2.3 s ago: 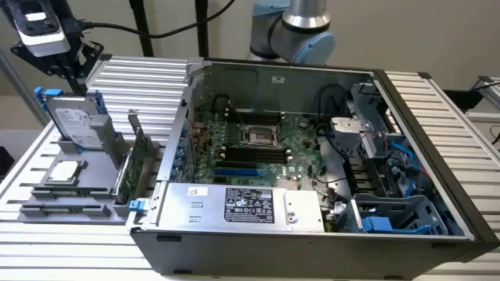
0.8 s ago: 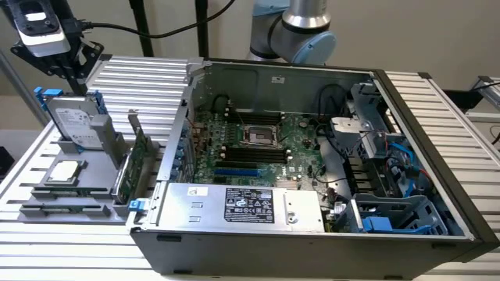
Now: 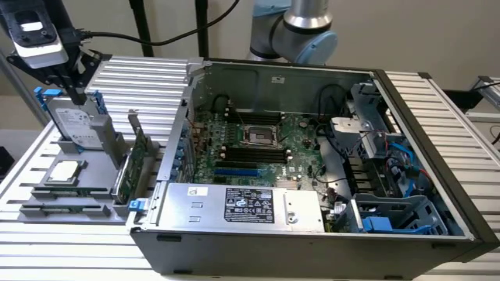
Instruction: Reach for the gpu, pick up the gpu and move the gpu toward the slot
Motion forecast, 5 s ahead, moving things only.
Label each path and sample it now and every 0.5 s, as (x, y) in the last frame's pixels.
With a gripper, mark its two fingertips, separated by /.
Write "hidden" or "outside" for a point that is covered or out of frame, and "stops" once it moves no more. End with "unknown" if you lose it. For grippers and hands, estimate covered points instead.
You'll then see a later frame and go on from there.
black two-finger gripper: (77, 103)/(82, 102) (85, 109)/(90, 109) (93, 116)/(98, 115) (101, 122)/(105, 121) (106, 127)/(111, 126) (108, 129)/(113, 128) (110, 131)/(115, 130) (110, 131)/(115, 130) (108, 131)/(118, 130) (103, 131)/(122, 130) (102, 133)/(123, 133)

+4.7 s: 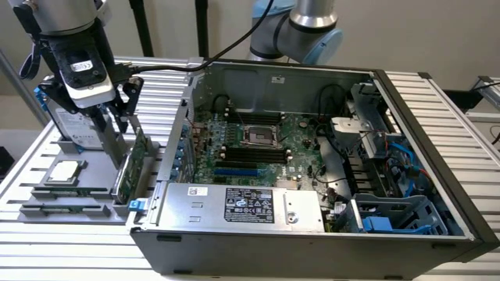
black two-finger gripper: (102, 130)/(123, 130) (101, 135)/(123, 134) (101, 138)/(123, 138) (102, 142)/(124, 142) (105, 146)/(126, 146) (109, 151)/(129, 151) (112, 156)/(133, 155) (116, 160)/(136, 159) (117, 162)/(137, 162) stops

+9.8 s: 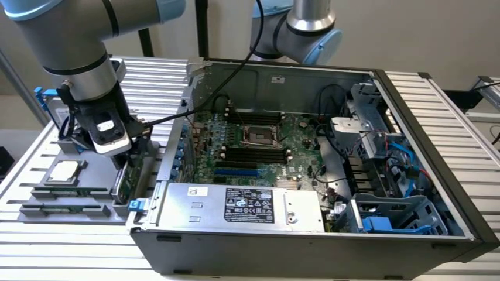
green graphics card: (130, 166) (129, 166) (128, 164) (126, 160) (124, 155) (120, 148) (119, 143) (122, 137) (127, 130) (138, 123) (150, 115)
black two-finger gripper: (122, 166)/(134, 166) (121, 165)/(133, 165) (120, 162)/(131, 162) (118, 158)/(129, 158) (115, 151)/(127, 151) (112, 143)/(124, 143) (111, 134)/(123, 134) (113, 126)/(126, 126) (118, 118)/(131, 118) (130, 108)/(144, 109) (142, 99)/(156, 99)

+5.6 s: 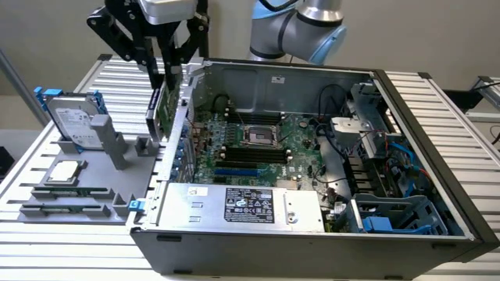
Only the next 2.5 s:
green graphics card: (163, 106) (178, 107) (194, 107) (211, 108) (229, 111) (246, 114)
black two-finger gripper: (156, 87)/(171, 88) (173, 87)/(188, 89) (190, 88)/(205, 89) (208, 90)/(222, 91) (224, 95)/(238, 95) (240, 100)/(254, 100)

